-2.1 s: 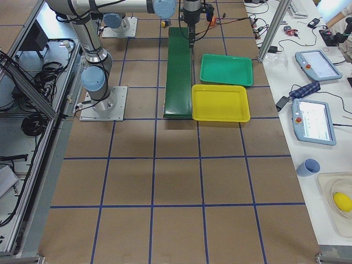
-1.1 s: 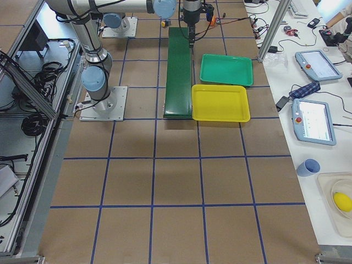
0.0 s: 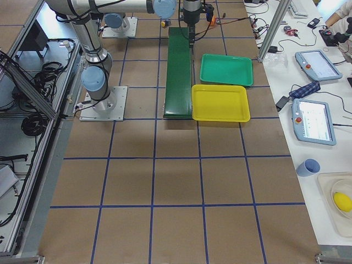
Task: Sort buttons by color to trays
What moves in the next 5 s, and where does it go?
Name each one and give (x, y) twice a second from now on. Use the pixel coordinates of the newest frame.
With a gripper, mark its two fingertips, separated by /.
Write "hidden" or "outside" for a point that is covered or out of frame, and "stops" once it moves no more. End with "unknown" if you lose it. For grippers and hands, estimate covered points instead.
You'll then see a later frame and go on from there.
robot's left gripper: outside outside (184, 5)/(188, 11) (188, 12)/(191, 18) (188, 15)/(191, 21) stops

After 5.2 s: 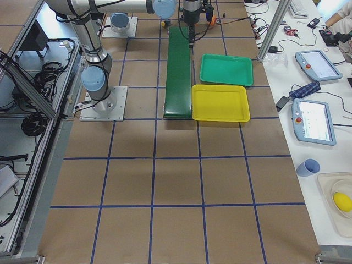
orange cylinder with white print: hidden hidden hidden hidden hidden (182, 26) (182, 27) (182, 28) (182, 30) (182, 31) (182, 33)
robot's left gripper: (189, 17)/(192, 23) (189, 18)/(192, 24) (190, 19)/(192, 24) (190, 13)/(192, 18) (184, 15)/(185, 21) (180, 21)/(179, 26) (179, 23)/(179, 28) (179, 23)/(179, 29) (179, 20)/(179, 26) (182, 10)/(182, 16) (187, 3)/(188, 9)

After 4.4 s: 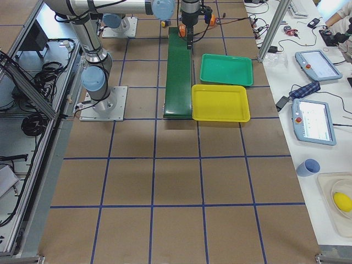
orange cylinder with white print: (182, 31) (182, 33) (182, 35) (182, 37) (182, 39) (182, 41) (182, 43) (182, 45) (182, 46) (182, 48) (181, 51)
robot's left gripper: (181, 11)/(181, 17) (186, 4)/(187, 10) (193, 3)/(195, 9) (204, 6)/(206, 12) (209, 10)/(210, 16) (209, 14)/(210, 20) (210, 14)/(211, 20) (209, 15)/(210, 20) (209, 16)/(210, 21) (208, 17)/(209, 23) (206, 20)/(207, 25)

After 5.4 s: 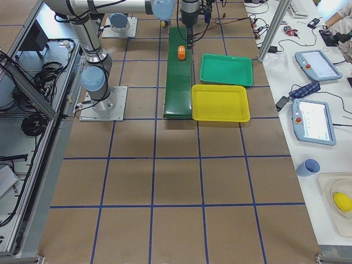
orange cylinder with white print: (181, 53) (181, 55) (181, 57) (181, 59) (181, 61) (181, 64) (181, 66) (181, 69) (181, 71) (181, 73) (181, 76)
plain orange cylinder: (209, 6) (199, 13) (189, 19) (181, 25) (180, 28) (180, 30) (180, 32) (180, 33) (180, 35) (180, 37) (180, 39)
robot's left gripper: (203, 15)/(204, 19) (193, 11)/(194, 16) (181, 17)/(181, 22) (179, 24)/(179, 29) (178, 25)/(178, 31) (178, 23)/(178, 29) (178, 10)/(178, 16) outside/(177, 4) (171, 4)/(175, 10) (166, 11)/(171, 17) (165, 15)/(170, 21)

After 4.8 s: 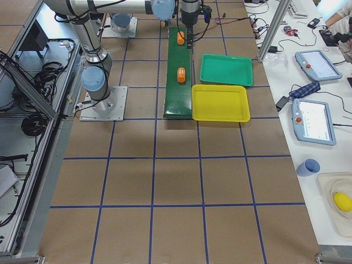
orange cylinder with white print: (181, 75) (181, 78) (181, 81) (181, 84) (181, 87) (181, 90) (181, 92) (181, 95) (181, 98) (181, 101) (181, 103)
plain orange cylinder: (180, 38) (180, 40) (180, 43) (180, 45) (180, 47) (180, 50) (180, 51) (180, 53) (180, 56) (180, 58) (180, 60)
yellow push button: (166, 24) (166, 24) (166, 24) (166, 24) hidden hidden hidden (182, 25) (181, 27) (181, 30) (180, 32)
robot's left gripper: (165, 14)/(170, 20) (165, 17)/(171, 23) (165, 19)/(170, 24) (168, 21)/(169, 23) (175, 12)/(177, 14) (185, 10)/(186, 12) (186, 18)/(186, 20) (185, 23)/(184, 25) (183, 25)/(183, 28) (185, 13)/(184, 19) outside

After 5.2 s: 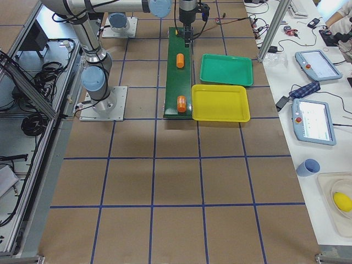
orange cylinder with white print: (181, 104) (181, 108) (181, 120) (180, 133) (180, 141) stops
plain orange cylinder: (180, 61) (180, 63) (180, 66) (180, 68) (180, 71) (180, 73) (180, 76) (180, 79) (180, 81) (180, 84) (180, 87)
yellow push button: (180, 33) (180, 35) (180, 38) (180, 40) (180, 42) (180, 44) (180, 46) (180, 48) (180, 50) (180, 52) (180, 54)
robot's left gripper: outside outside/(185, 2) (184, 1)/(185, 7) (184, 3)/(185, 9) (183, 6)/(185, 11) (184, 9)/(184, 11) (189, 4)/(189, 6) (191, 3)/(192, 5) (184, 17)/(184, 20) (181, 23)/(181, 26) (183, 24)/(183, 27)

